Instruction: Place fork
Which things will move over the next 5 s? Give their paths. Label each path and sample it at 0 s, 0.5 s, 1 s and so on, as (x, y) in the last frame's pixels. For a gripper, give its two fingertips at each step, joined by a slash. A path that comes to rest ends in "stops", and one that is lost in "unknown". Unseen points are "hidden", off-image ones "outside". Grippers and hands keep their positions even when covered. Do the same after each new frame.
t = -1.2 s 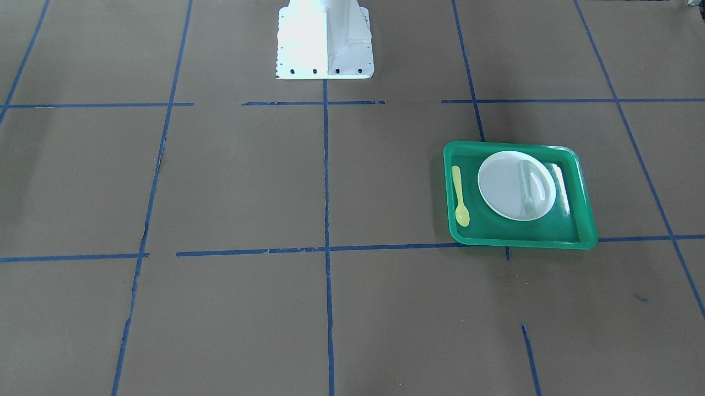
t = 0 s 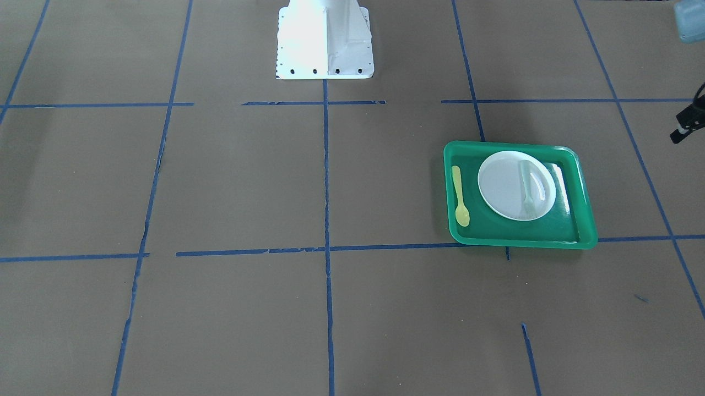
pale plastic fork: (527, 187) (527, 187) (527, 187) (527, 187) (527, 187) (527, 187) (527, 187) (527, 184) (528, 181) (531, 179) (546, 183)
robot's left gripper: outside/(676, 140) (614, 150)/(578, 145) (569, 168)/(535, 163) (549, 186)/(514, 183) (542, 191)/(508, 189) (536, 192)/(510, 191) (535, 192)/(512, 191) (533, 192)/(515, 191) (526, 191)/(521, 190) (531, 180)/(526, 179) (558, 187)/(552, 187)

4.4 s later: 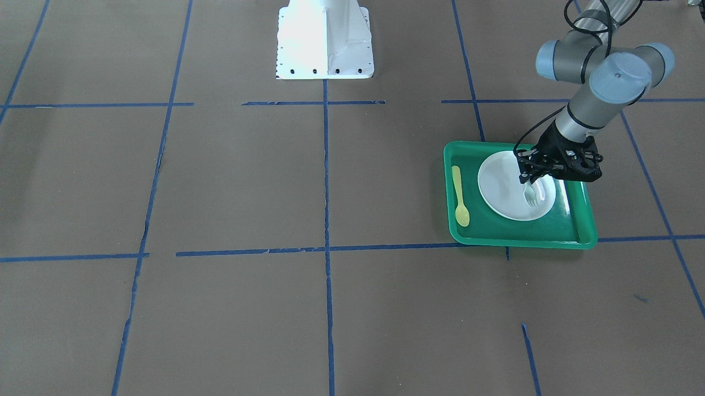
pale plastic fork: (529, 178) (543, 183) (558, 187) (564, 190) (563, 192) stops
robot's left gripper: (528, 182)/(522, 182) (555, 185)/(549, 185) (562, 192)/(557, 192) (565, 191)/(560, 191) (567, 190)/(561, 190) (595, 188)/(562, 186) (653, 183)/(610, 176) outside/(704, 160) outside outside outside

